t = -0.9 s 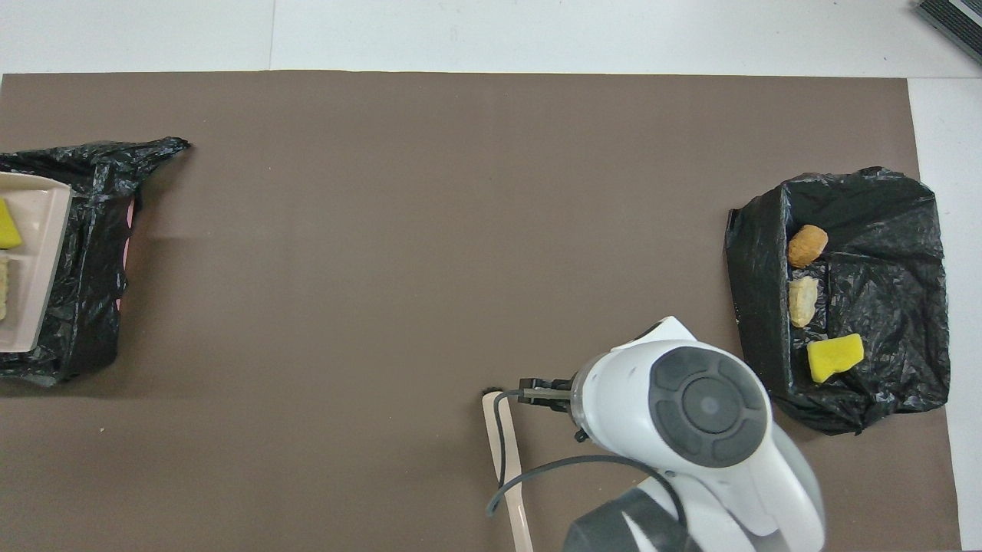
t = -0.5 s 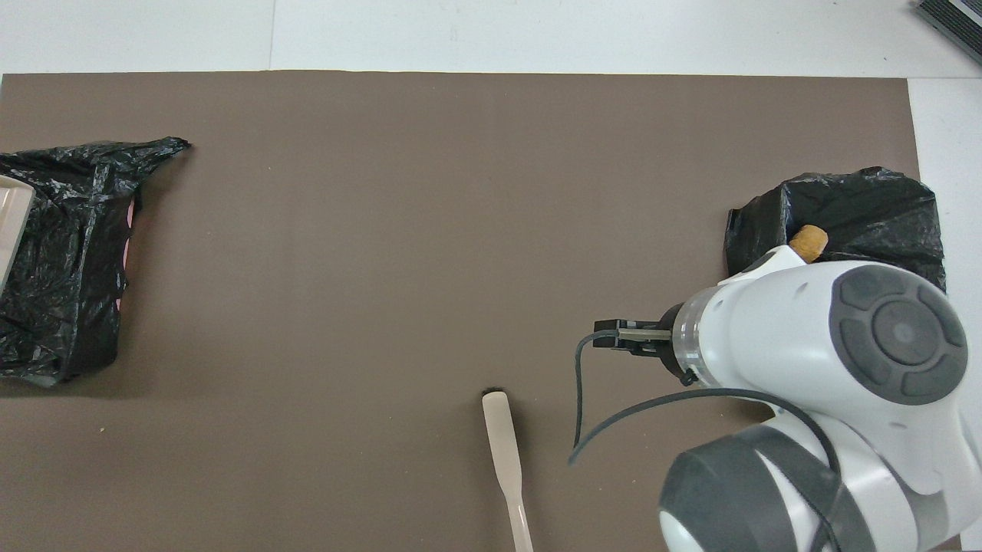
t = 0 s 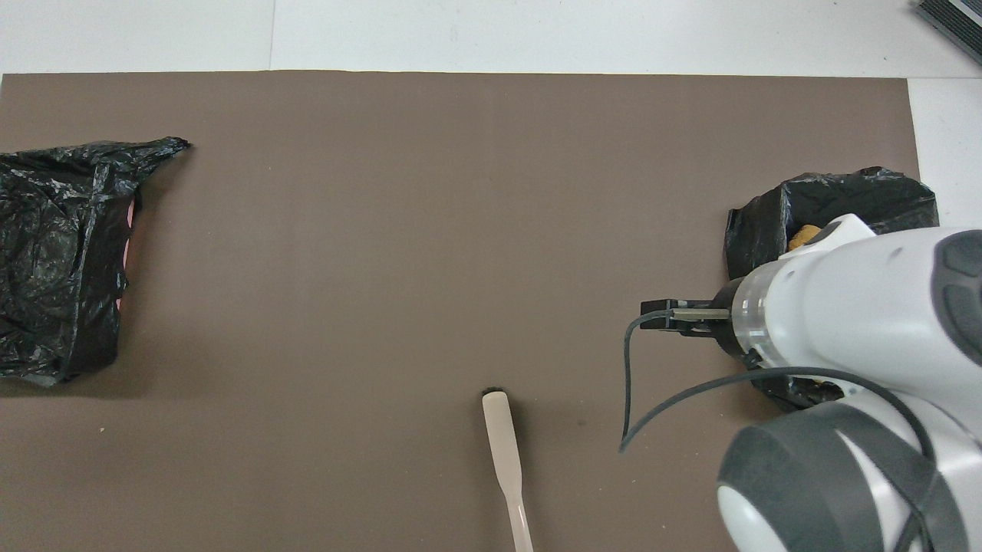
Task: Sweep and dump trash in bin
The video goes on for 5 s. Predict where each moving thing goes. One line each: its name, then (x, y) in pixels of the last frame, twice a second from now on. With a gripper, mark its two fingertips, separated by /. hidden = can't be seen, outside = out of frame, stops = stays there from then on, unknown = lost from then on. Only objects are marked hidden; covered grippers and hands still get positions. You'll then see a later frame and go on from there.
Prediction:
beige dustpan: hidden hidden hidden (9, 238) (112, 239) (237, 228) (367, 225) (436, 231) (481, 255) (493, 261) (494, 258)
pale pastry piece: hidden (29, 251) (64, 247) (64, 247) hidden hidden hidden (64, 247) stops
robot's left gripper: outside outside outside outside (5, 293)/outside (163, 296)/(142, 284) (346, 299)/(325, 294) (443, 300)/(422, 299) (495, 322)/(475, 323) (507, 303)/(470, 306) (439, 239)/(378, 253)
robot's right gripper: (755, 321)/(675, 314) (826, 307)/(738, 302) (908, 294)/(821, 296) (922, 292)/(835, 295) (934, 287)/(849, 287) (938, 285)/(852, 285) (942, 283)/(856, 282) stops

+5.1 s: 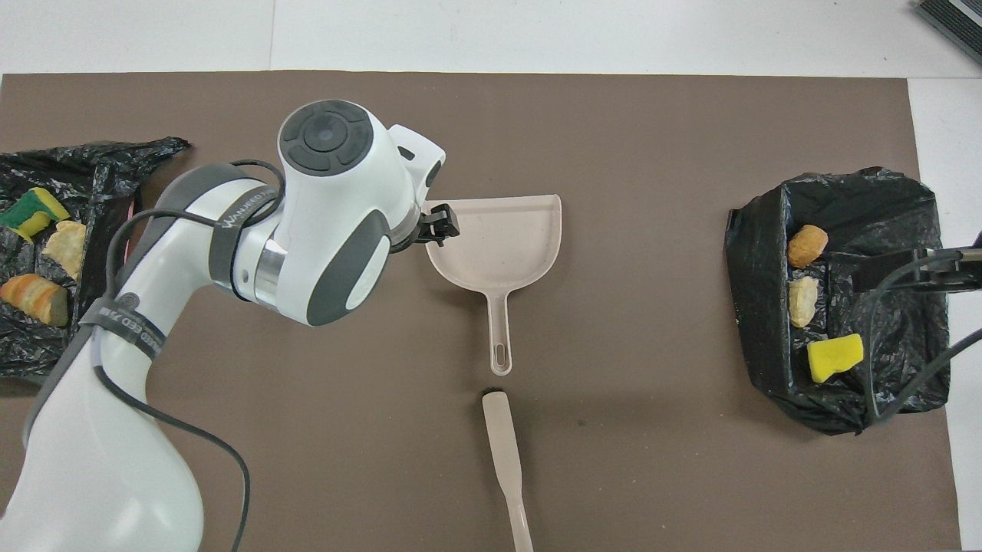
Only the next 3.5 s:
robot's left gripper: (425, 234)/(364, 248) (306, 209)/(244, 212) (201, 217)/(134, 211) (156, 231)/(85, 224) (109, 243)/(27, 235) (105, 269)/(22, 261) (104, 270)/(21, 261) (95, 271)/(10, 262)

